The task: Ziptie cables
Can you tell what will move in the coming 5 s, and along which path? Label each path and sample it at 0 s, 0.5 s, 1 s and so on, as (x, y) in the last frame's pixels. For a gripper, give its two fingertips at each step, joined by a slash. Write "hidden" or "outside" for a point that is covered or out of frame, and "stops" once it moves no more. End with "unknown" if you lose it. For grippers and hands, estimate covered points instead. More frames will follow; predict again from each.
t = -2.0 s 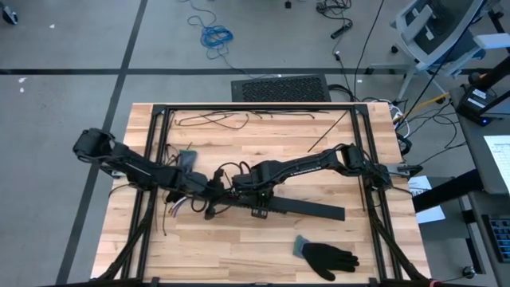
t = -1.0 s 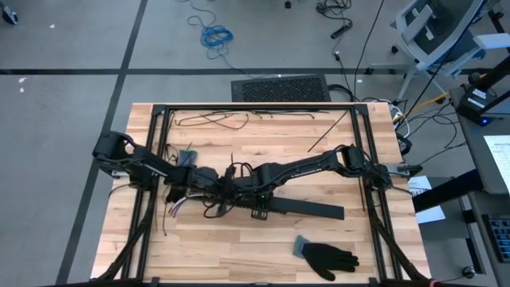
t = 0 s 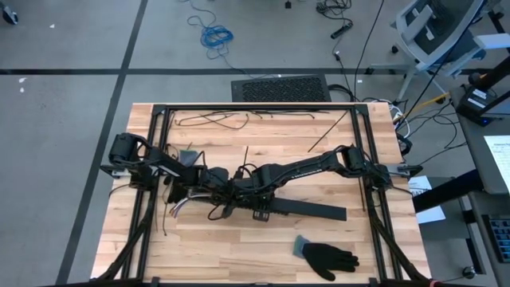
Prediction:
black cable duct cover: (293, 206) (291, 206) (293, 206) (293, 206) (293, 205) (294, 202) (297, 196) (294, 197) stops
black zip tie: (242, 171) (241, 172) (239, 171) (237, 175) (234, 178) (233, 180) (233, 180) (233, 180) (234, 178) stops
robot's left gripper: (251, 208)/(251, 208) (252, 205)/(252, 205) (251, 204)/(251, 204) (247, 197)/(247, 197) (245, 194)/(245, 194) stops

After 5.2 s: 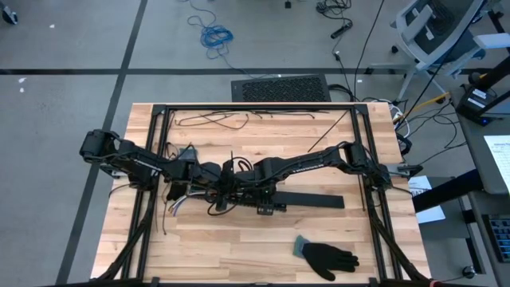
black cable duct cover: (292, 199) (306, 203) (317, 207) (316, 208) (316, 207) (313, 205) (313, 203) (315, 204) stops
black zip tie: (233, 175) (233, 175) (233, 175) (233, 175) (234, 175) (236, 177) (239, 179) (246, 177) stops
robot's left gripper: (245, 193)/(245, 193) (245, 185)/(245, 185) (242, 186)/(242, 186) (242, 186)/(242, 186) (243, 187)/(243, 187) (244, 194)/(244, 194) (256, 196)/(256, 196) (264, 197)/(264, 197) (264, 201)/(264, 201) stops
robot's right gripper: (265, 202)/(266, 192) (274, 202)/(275, 192) (283, 210)/(284, 200) (281, 209)/(284, 198) (286, 209)/(287, 198) (286, 206)/(288, 195) (283, 205)/(285, 194) (284, 206)/(286, 194) (283, 206)/(285, 195) (284, 205)/(286, 194) (285, 210)/(284, 196)

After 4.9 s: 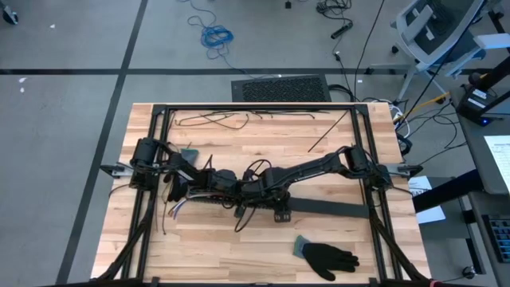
black zip tie: (249, 178) (249, 178) (249, 178) (251, 174) (252, 172) (251, 172) (248, 169) (243, 166) (241, 172) (238, 169) (236, 167)
robot's left gripper: (264, 204)/(264, 204) (264, 203)/(264, 203) (264, 202)/(264, 202) (264, 202)/(264, 202) (264, 201)/(264, 201) (264, 200)/(264, 200) (265, 196)/(265, 196) (259, 188)/(259, 188) (230, 189)/(230, 189) (221, 186)/(218, 195) (217, 185)/(212, 196)
robot's right gripper: (285, 209)/(284, 196) (287, 213)/(286, 197) (286, 212)/(285, 196) (275, 197)/(275, 182) (281, 204)/(281, 204) (284, 202)/(284, 202) (281, 203)/(281, 203) stops

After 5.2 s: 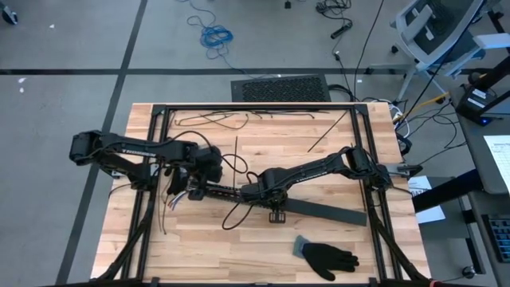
black slotted cable duct: (237, 196) (237, 195) (238, 195) (241, 196) (244, 196) (246, 196) stops
bundle of coloured wires: (210, 191) (211, 190) (212, 190) (214, 191) (216, 193) (218, 194) stops
robot's left gripper: (216, 183)/(211, 195) (216, 184)/(212, 196) (219, 186)/(216, 197) (222, 189)/(219, 200) (225, 191)/(223, 202) (228, 190)/(227, 201) stops
robot's right gripper: (280, 201)/(280, 201) (280, 201)/(280, 201) (280, 200)/(280, 200) (280, 200)/(280, 200) (276, 199)/(276, 199) (270, 200)/(270, 200) (267, 203)/(267, 203) (262, 204)/(262, 204) (253, 198)/(253, 198) (250, 196)/(250, 195) (276, 193)/(275, 192)

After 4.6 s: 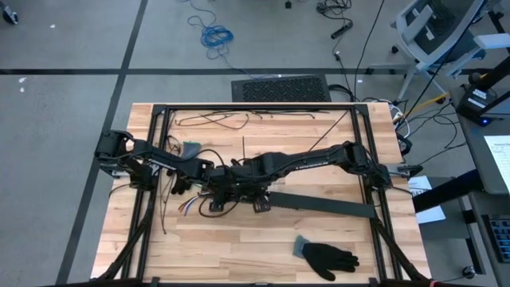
black cable duct cover: (322, 204) (322, 204) (322, 204) (322, 204) (322, 204) (322, 204) (316, 204) (312, 204) (312, 205) (315, 200) (318, 199)
robot's right gripper: (251, 193)/(251, 192) (279, 198)/(279, 197) (291, 203)/(291, 202) (290, 185)/(290, 185) (296, 190)/(296, 190) (291, 200)/(291, 200) (284, 202)/(284, 202) (278, 199)/(278, 199) (268, 199)/(268, 199) (261, 194)/(261, 194) (270, 178)/(270, 178)

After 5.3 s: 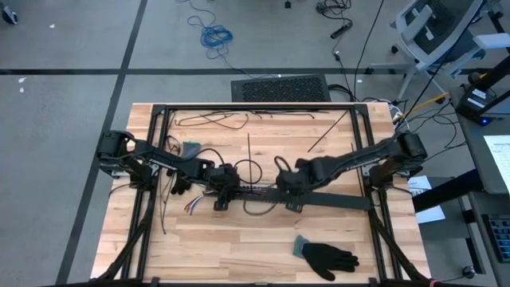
black zip tie: (250, 163) (249, 164) (247, 164) (247, 164) (245, 165) (245, 166) (246, 167) (247, 168) (246, 170) (246, 176) (246, 182)
robot's left gripper: (236, 188)/(235, 199) (234, 188)/(233, 199) (232, 188)/(231, 200) (233, 188)/(232, 199) (231, 187)/(230, 200) (231, 183)/(228, 198) (261, 174)/(257, 192) (281, 149)/(278, 169) (259, 182)/(252, 197) (254, 187)/(251, 202) (259, 190)/(256, 206)
robot's right gripper: (292, 187)/(292, 187) (287, 197)/(287, 197) (276, 197)/(276, 197) (275, 199)/(275, 199) (275, 194)/(275, 193) (279, 196)/(279, 190) (294, 192)/(294, 187) (316, 177)/(317, 171) (332, 157)/(336, 152) (327, 160)/(330, 155) (327, 160)/(330, 155)

